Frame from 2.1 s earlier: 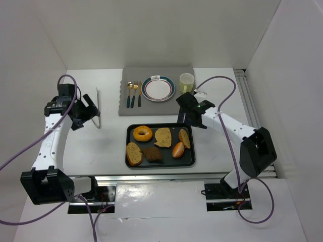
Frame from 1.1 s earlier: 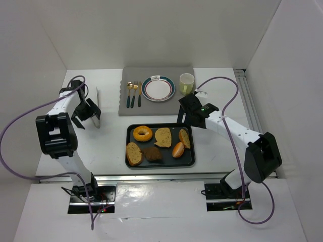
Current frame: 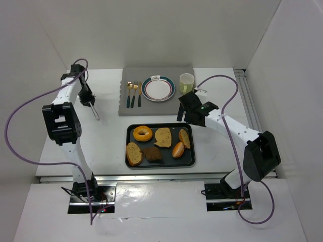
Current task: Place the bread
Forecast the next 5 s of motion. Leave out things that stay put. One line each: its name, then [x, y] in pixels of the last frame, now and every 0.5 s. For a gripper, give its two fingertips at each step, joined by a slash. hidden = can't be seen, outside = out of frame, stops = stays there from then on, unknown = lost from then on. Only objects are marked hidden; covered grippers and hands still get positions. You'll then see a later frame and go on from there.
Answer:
metal tongs: [91, 101] [129, 112] [150, 134] [149, 135] [150, 136] [148, 125] [144, 101] [141, 91] [147, 93] [165, 124] [169, 137]
broad flat bread slice: [163, 137] [163, 137] [163, 137] [163, 137] [163, 137] [163, 124] [162, 100] [154, 89] stops
robot's left gripper: [90, 106]/[93, 104] [127, 114]/[133, 114] [143, 137]/[151, 138] [143, 137]/[152, 138] [146, 140]/[154, 140] [151, 133]/[155, 133] [143, 104]/[146, 103] [140, 95]/[144, 94] [138, 88]/[145, 86] [158, 131]/[165, 131] [163, 140]/[170, 140]
robot's right gripper: [182, 118]/[200, 122] [184, 111]/[202, 115] [191, 99]/[209, 105] [192, 101]/[210, 106] [191, 101]/[210, 107] [191, 102]/[209, 107] [190, 103]/[208, 108] [190, 106]/[208, 111] [190, 107]/[208, 112] [192, 106]/[210, 112] [195, 104]/[214, 111]

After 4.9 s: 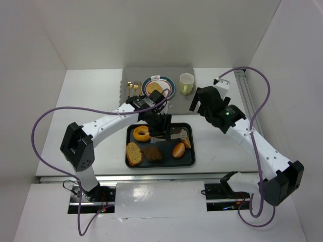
metal tongs: [169, 137] [170, 136] [165, 122] [150, 95] [147, 85] [152, 85] [148, 91] [146, 115] [164, 142] [166, 150] [164, 147]
narrow crusty bread slice: [185, 139] [185, 138] [183, 120] [165, 90] [160, 80] [164, 84] [167, 85] stops
robot's left gripper: [163, 140]/[170, 140] [164, 140]/[171, 140] [163, 127]/[166, 127] [140, 99]/[143, 98] [145, 91]/[148, 90] [147, 91]/[154, 88] [143, 88]/[149, 86] [139, 118]/[146, 119] [154, 143]/[161, 147] [155, 150]/[163, 155] [157, 148]/[165, 154]
robot's right gripper: [195, 104]/[214, 110] [195, 105]/[213, 111] [195, 105]/[213, 111] [195, 105]/[214, 111] [193, 106]/[212, 112] [193, 107]/[211, 112] [192, 109]/[210, 114] [190, 110]/[208, 115] stops

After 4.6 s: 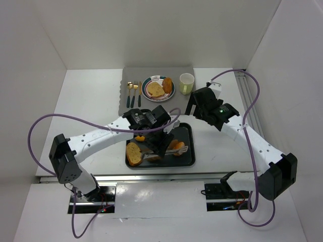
metal tongs: [166, 152] [164, 147] [163, 142] [137, 98] [143, 83] [149, 86] [149, 86] [123, 79] [102, 95] [99, 108] [98, 108]
small oval bread roll: [179, 149] [177, 145] [174, 140] [148, 92] [152, 79] [159, 84] [161, 84] stops
robot's left gripper: [155, 151]/[163, 156] [157, 147]/[165, 153] [157, 144]/[162, 148] [133, 101]/[139, 101] [143, 88]/[148, 87] [142, 92]/[151, 90] [142, 91]/[151, 89] [125, 80]/[134, 77] [93, 103]/[104, 99] [88, 104]/[103, 98] [108, 109]/[124, 106]

